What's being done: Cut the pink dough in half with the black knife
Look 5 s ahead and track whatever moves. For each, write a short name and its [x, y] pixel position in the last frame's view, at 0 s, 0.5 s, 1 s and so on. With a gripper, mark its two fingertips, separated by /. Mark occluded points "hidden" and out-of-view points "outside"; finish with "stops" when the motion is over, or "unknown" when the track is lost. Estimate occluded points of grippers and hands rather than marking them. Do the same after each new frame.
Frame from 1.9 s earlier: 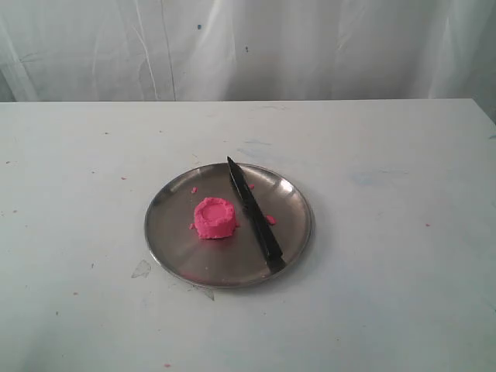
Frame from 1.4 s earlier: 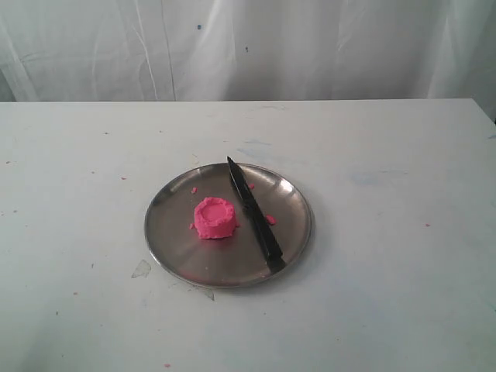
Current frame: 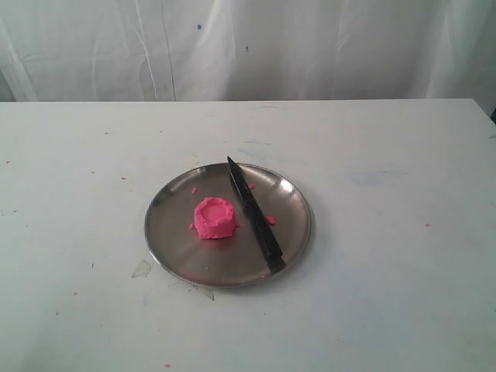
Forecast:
black knife: [255, 212] [255, 212] [255, 212] [255, 212] [255, 212] [243, 210] [256, 214] [270, 238] [273, 245] stops
robot's right gripper: outside outside [329, 211]/[329, 211] [249, 230]/[271, 216] [253, 240]/[273, 225] [257, 241]/[270, 232] [270, 228]/[283, 219] [293, 267]/[306, 258] [286, 260]/[310, 244] [344, 124]/[368, 111] [312, 251]/[328, 249]

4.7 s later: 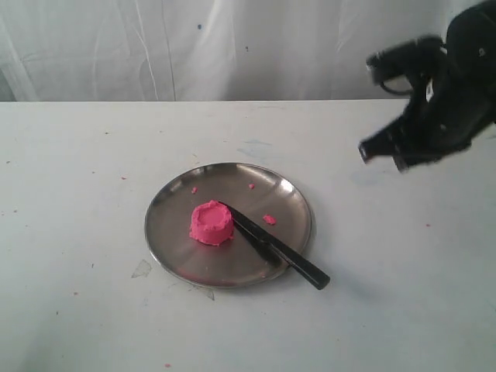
black knife: [273, 245] [273, 245] [273, 245] [273, 245] [273, 245] [271, 244] [272, 226] [299, 128] [344, 21] [357, 28] [343, 52]
robot's right gripper: [394, 174]/[418, 166] [306, 246]/[322, 243] [302, 267]/[328, 261] [292, 281]/[317, 278] [281, 284]/[304, 283] [282, 288]/[290, 289] [284, 269]/[292, 270] [310, 152]/[320, 150] [372, 78]/[386, 74] [390, 89]/[405, 86] [353, 130]/[367, 127]

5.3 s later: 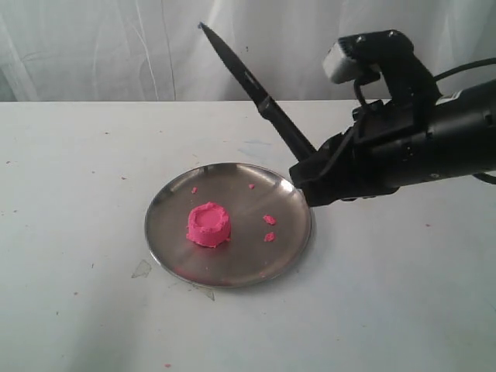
black knife: [268, 109] [284, 132] [284, 153] [284, 150] [284, 149] [283, 153] [276, 176] [259, 212] [256, 220] [256, 222] [255, 226]
pink dough: [208, 225] [208, 225] [208, 225] [208, 225] [213, 225] [223, 226] stops
robot's left gripper: outside [50, 205]/[53, 207] [127, 239]/[129, 241] [163, 229]/[165, 231] [186, 222]/[188, 224] [179, 198]/[181, 200] [112, 232]/[114, 234] [153, 159]/[155, 161] [205, 183]/[207, 185] [206, 190]/[208, 191] [207, 188]/[209, 190]
robot's right gripper: [294, 178]/[305, 172] [318, 196]/[330, 188] [313, 206]/[324, 199] [311, 200]/[322, 194] [311, 200]/[322, 194] [311, 200]/[322, 194] [317, 224]/[328, 218] [287, 255]/[296, 247] [286, 256]/[294, 247] [290, 267]/[298, 257] [287, 261]/[294, 252]

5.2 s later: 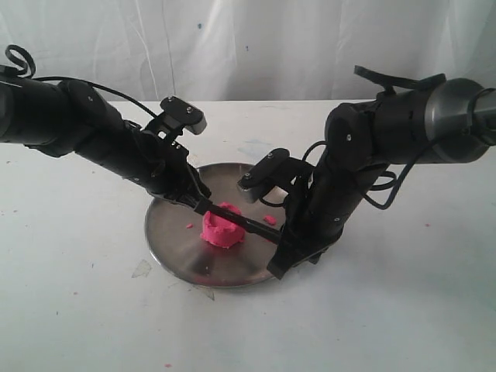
black knife: [255, 228] [256, 231] [256, 232] [257, 235] [257, 237] [257, 239] stops
robot's left gripper: [207, 196]/[209, 197] [206, 191]/[208, 192] [206, 200]/[208, 201] [206, 201]/[208, 201] [206, 207]/[208, 208] [206, 213]/[208, 214] [206, 213]/[208, 214] [206, 203]/[208, 203] [197, 198]/[199, 199] stops
robot's right gripper: [287, 263]/[295, 254] [288, 268]/[295, 259] [288, 268]/[295, 259] [288, 276]/[296, 267] [287, 276]/[295, 267] [287, 276]/[295, 268] [286, 276]/[294, 268] [286, 276]/[294, 268] [286, 276]/[294, 268] [283, 283]/[298, 266] [286, 280]/[294, 271]

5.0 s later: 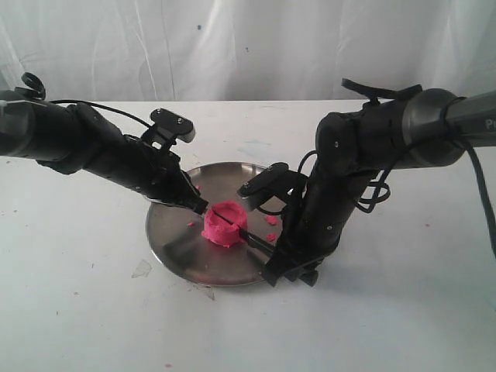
robot's left gripper: [197, 197]/[199, 198] [212, 196]/[214, 197] [213, 202]/[215, 203] [210, 208]/[211, 209] [210, 208]/[212, 208] [199, 172]/[201, 172] [203, 212]/[205, 213] [203, 200]/[205, 201] [202, 207]/[204, 207] [156, 142]/[158, 143] [44, 183]/[47, 184]

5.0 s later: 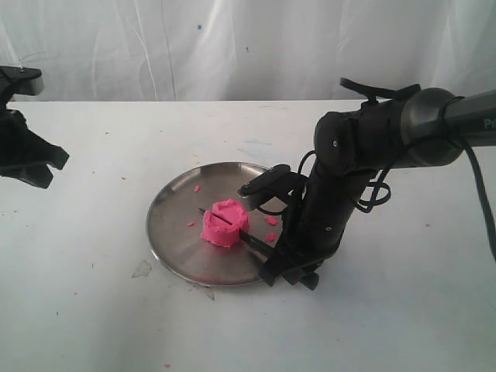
black knife: [258, 245] [258, 245] [250, 252] [240, 258] [248, 252] [261, 234] [261, 215] [262, 195] [262, 187] stops
pink dough: [226, 223] [226, 223] [220, 227] [215, 232] [216, 232] [218, 231] [220, 230] [223, 228] stops
robot's left gripper: [44, 183]/[47, 184] [1, 245]/[4, 245] [8, 268]/[11, 268] [10, 265]/[14, 265] [11, 265]/[14, 265] [11, 265]/[14, 265] [12, 264]/[15, 264] [12, 264]/[15, 264] [16, 265]/[20, 265] [49, 256]/[52, 255] [67, 247]/[69, 246]
robot's right gripper: [287, 283]/[296, 274] [288, 283]/[297, 274] [288, 287]/[298, 278] [275, 300]/[284, 290] [282, 296]/[291, 286] [301, 276]/[311, 266] [301, 276]/[311, 267] [292, 248]/[303, 239] [295, 204]/[307, 195] [300, 205]/[311, 199] [283, 212]/[294, 207]

